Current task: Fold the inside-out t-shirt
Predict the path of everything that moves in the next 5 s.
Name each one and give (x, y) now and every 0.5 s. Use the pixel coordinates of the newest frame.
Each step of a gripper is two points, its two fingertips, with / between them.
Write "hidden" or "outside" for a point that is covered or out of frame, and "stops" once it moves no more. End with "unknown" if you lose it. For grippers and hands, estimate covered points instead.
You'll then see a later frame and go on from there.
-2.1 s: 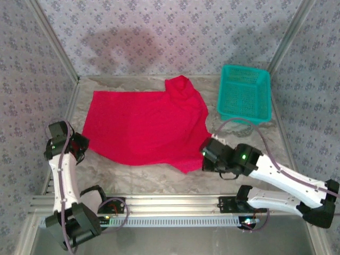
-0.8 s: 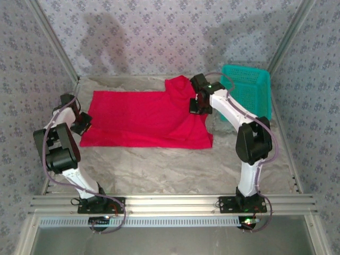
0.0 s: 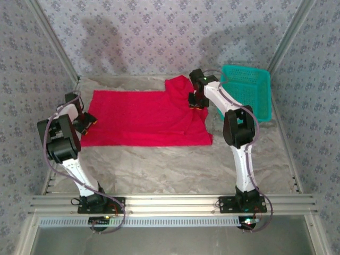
red t-shirt: (151, 116) (151, 116) (150, 116) (150, 116) (150, 116) (151, 126) (154, 141) stops
robot's left gripper: (87, 131)/(93, 124) (97, 130)/(106, 121) (98, 134)/(107, 125) (98, 134)/(106, 125) (108, 131)/(115, 122) (105, 138)/(111, 128) (100, 155)/(107, 144) (91, 121)/(98, 112) (92, 112)/(99, 104) (99, 110)/(104, 104) (100, 106)/(100, 106)
robot's right gripper: (193, 107)/(197, 108) (179, 132)/(187, 133) (179, 127)/(180, 127) (163, 108)/(171, 109) (178, 124)/(187, 125) (184, 137)/(192, 139) (192, 158)/(201, 158) (188, 105)/(197, 106) (194, 100)/(199, 101) (196, 98)/(197, 98) (196, 88)/(196, 88)

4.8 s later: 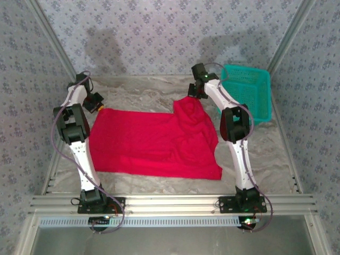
red t-shirt: (156, 143) (156, 142) (155, 144) (154, 149) (154, 151) (153, 152) (153, 153) (153, 153) (153, 152) (150, 148) (150, 148)
robot's left gripper: (101, 108)/(101, 108) (96, 102)/(96, 102) (91, 119)/(91, 119) (88, 127)/(88, 127) (86, 127)/(86, 127) (86, 129)/(86, 129) (87, 148)/(91, 143) (104, 130)/(110, 124) (100, 142)/(105, 134) (97, 137)/(102, 128) (98, 135)/(104, 127)
robot's right gripper: (195, 96)/(195, 96) (198, 83)/(198, 83) (206, 106)/(207, 106) (214, 132)/(215, 132) (216, 136)/(216, 136) (219, 146)/(219, 146) (215, 162)/(223, 166) (195, 142)/(201, 144) (201, 146)/(206, 149) (196, 138)/(208, 141) (201, 147)/(213, 149)

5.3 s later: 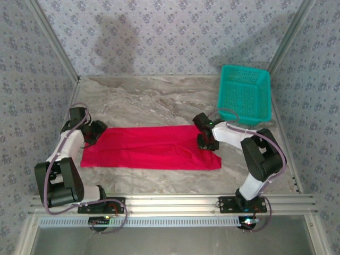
red t-shirt: (150, 148) (152, 148) (163, 148) (162, 147) (150, 147) (139, 148) stops
robot's left gripper: (99, 136)/(104, 129) (104, 142)/(110, 134) (126, 138)/(132, 132) (123, 131)/(129, 124) (105, 135)/(110, 127) (97, 136)/(101, 128) (94, 138)/(97, 130) (127, 135)/(133, 129) (153, 142)/(161, 138) (109, 147)/(115, 140) (119, 154)/(125, 146)
robot's right gripper: (202, 148)/(208, 149) (203, 148)/(203, 148) (216, 143)/(217, 143) (207, 137)/(208, 137) (182, 127)/(183, 127) (146, 133)/(147, 133) (118, 140)/(129, 138) (172, 144)/(173, 144) (195, 145)/(195, 145) (167, 135)/(168, 135) (165, 140)/(165, 140)

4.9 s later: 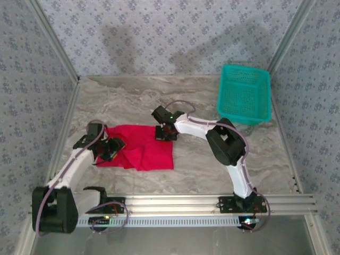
red t-shirt: (137, 148) (148, 151) (150, 152) (150, 152) (149, 152) (148, 151) (148, 151) (149, 150) (159, 149) (166, 150) (167, 150)
robot's left gripper: (116, 154)/(123, 146) (135, 130)/(143, 125) (140, 145)/(151, 144) (137, 152)/(137, 152) (117, 154)/(125, 151) (137, 153)/(149, 152) (126, 148)/(126, 148) (110, 162)/(122, 156) (131, 148)/(140, 144) (139, 131)/(149, 128) (143, 144)/(150, 141)
robot's right gripper: (162, 139)/(162, 139) (169, 157)/(169, 157) (181, 149)/(182, 149) (180, 153)/(180, 154) (179, 153)/(179, 153) (178, 153)/(178, 153) (178, 153)/(178, 153) (165, 147)/(168, 147) (177, 154)/(178, 154) (178, 139)/(188, 140) (175, 132)/(183, 132)

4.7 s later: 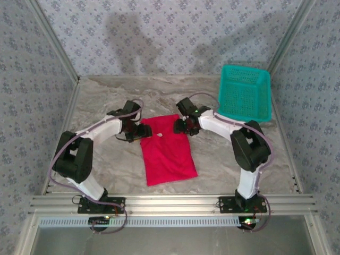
red t-shirt: (167, 150) (167, 150) (166, 146) (164, 137) (163, 132) (163, 132) (162, 135) stops
robot's left gripper: (139, 139)/(150, 136) (145, 143)/(148, 142) (146, 136)/(146, 136) (140, 123)/(141, 123) (132, 117)/(142, 115) (147, 129)/(155, 126) (138, 134)/(154, 128) (135, 113)/(147, 109) (139, 120)/(151, 116) (147, 116)/(154, 113) (152, 114)/(152, 114)
robot's right gripper: (177, 131)/(188, 131) (178, 132)/(181, 132) (181, 131)/(181, 131) (181, 117)/(181, 117) (180, 112)/(187, 113) (175, 124)/(176, 124) (176, 134)/(182, 135) (177, 116)/(188, 117) (178, 116)/(181, 116) stops

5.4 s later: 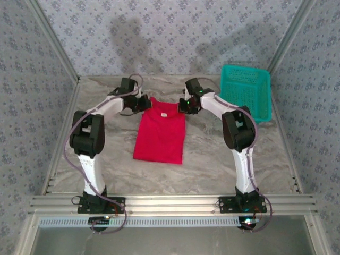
red t-shirt: (161, 132) (169, 87) (169, 97) (161, 110) (155, 124) (158, 137) (161, 141) (162, 144) (165, 147) (168, 149) (169, 144)
robot's left gripper: (151, 107)/(151, 107) (149, 60)/(149, 60) (152, 70)/(152, 70) (142, 71)/(142, 71) (139, 96)/(139, 96) (156, 105)/(156, 105) (168, 108)/(171, 107) (168, 118)/(178, 116) (176, 124)/(181, 125) (168, 126)/(168, 126) (155, 121)/(155, 120)
robot's right gripper: (180, 111)/(181, 111) (183, 66)/(184, 66) (181, 74)/(182, 74) (166, 82)/(167, 83) (165, 102)/(166, 102) (184, 119)/(185, 120) (186, 136)/(187, 137) (188, 136)/(189, 136) (191, 135)/(192, 136) (197, 134)/(198, 134) (185, 113)/(186, 113)

